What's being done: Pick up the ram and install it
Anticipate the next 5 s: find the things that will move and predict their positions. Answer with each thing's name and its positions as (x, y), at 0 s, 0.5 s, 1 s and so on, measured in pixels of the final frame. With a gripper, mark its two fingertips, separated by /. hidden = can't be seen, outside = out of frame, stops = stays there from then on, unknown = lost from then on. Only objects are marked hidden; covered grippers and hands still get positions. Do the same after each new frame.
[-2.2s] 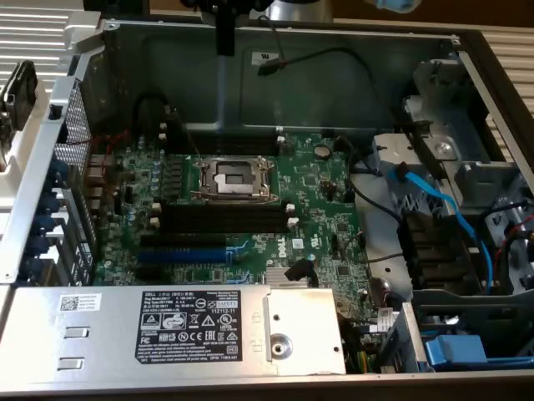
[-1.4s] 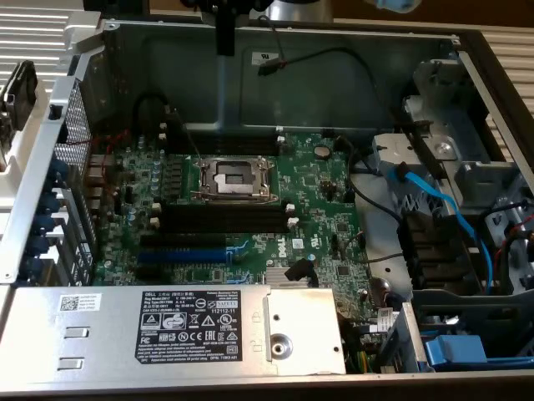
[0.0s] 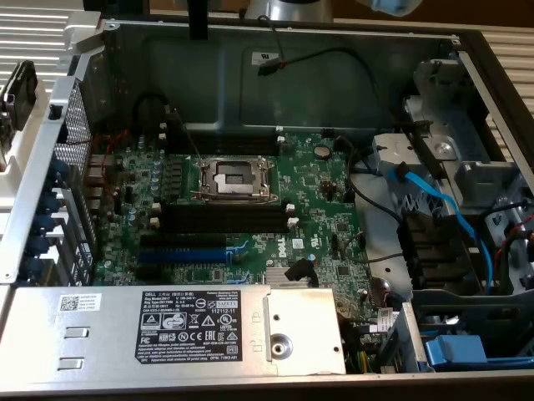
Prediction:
gripper: (197, 32)/(197, 32) (172, 24)/(172, 23) (138, 18)/(138, 18) (111, 15)/(110, 15) (85, 12)/(85, 12) (57, 10)/(57, 10) (29, 6)/(29, 6) (0, 2)/(0, 2) outside outside outside

